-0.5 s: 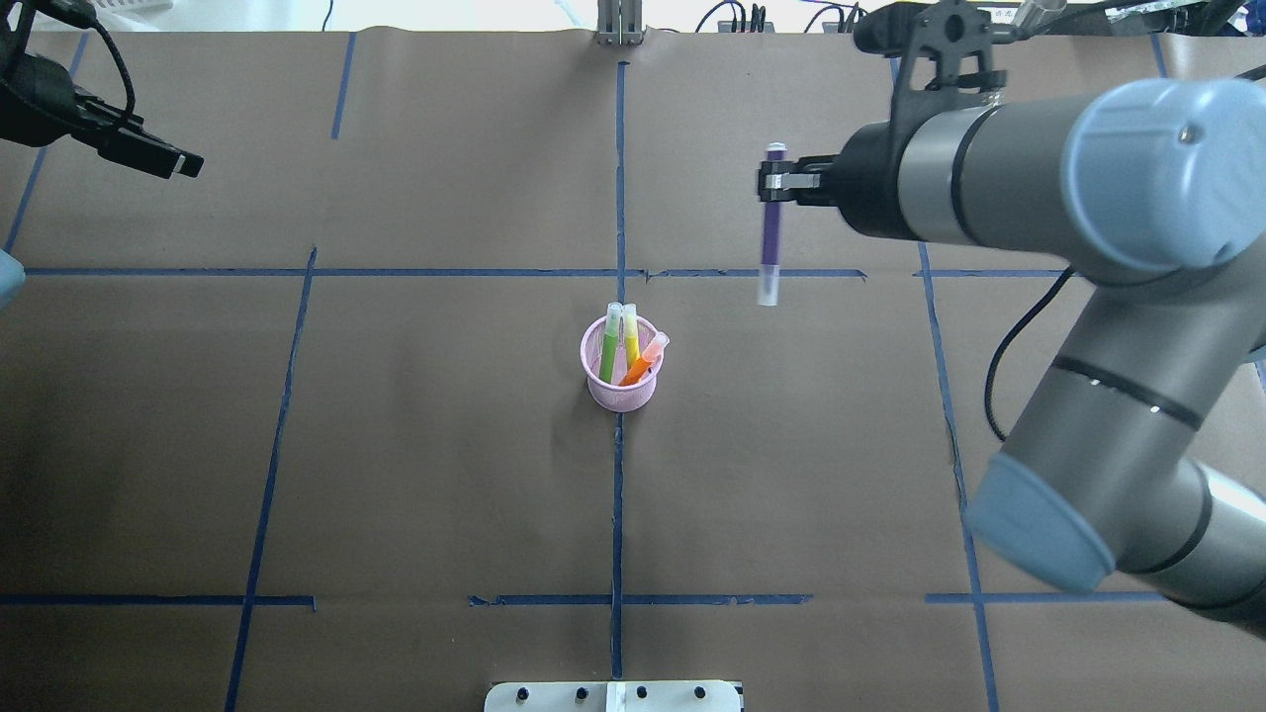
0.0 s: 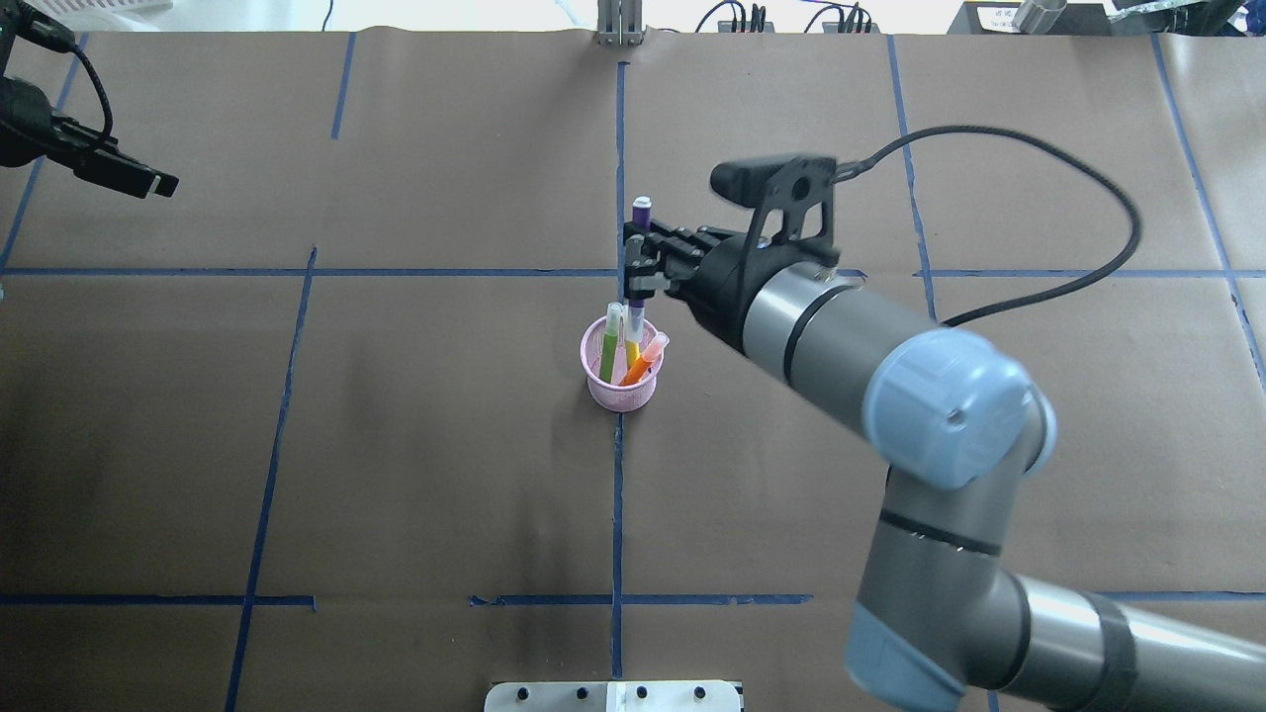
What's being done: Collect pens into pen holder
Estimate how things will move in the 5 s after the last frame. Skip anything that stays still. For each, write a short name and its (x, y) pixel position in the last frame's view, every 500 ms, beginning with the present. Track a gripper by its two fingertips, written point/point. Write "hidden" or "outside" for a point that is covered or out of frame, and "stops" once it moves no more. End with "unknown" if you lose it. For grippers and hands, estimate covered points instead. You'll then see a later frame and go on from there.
purple marker pen: (637, 271) (626, 286) (615, 302) (610, 322) (619, 351) stops
robot's left gripper: (116, 149)/(173, 187) (102, 168)/(159, 205) (102, 170)/(158, 207) (104, 171)/(160, 207) (95, 164)/(151, 201) outside/(62, 182) outside outside outside outside outside
robot's right gripper: (627, 230)/(644, 227) (598, 263)/(613, 258) (602, 276)/(616, 270) (584, 281)/(622, 267) (570, 284)/(648, 255) (757, 260)/(827, 237) (1064, 240)/(1140, 222) outside outside outside outside

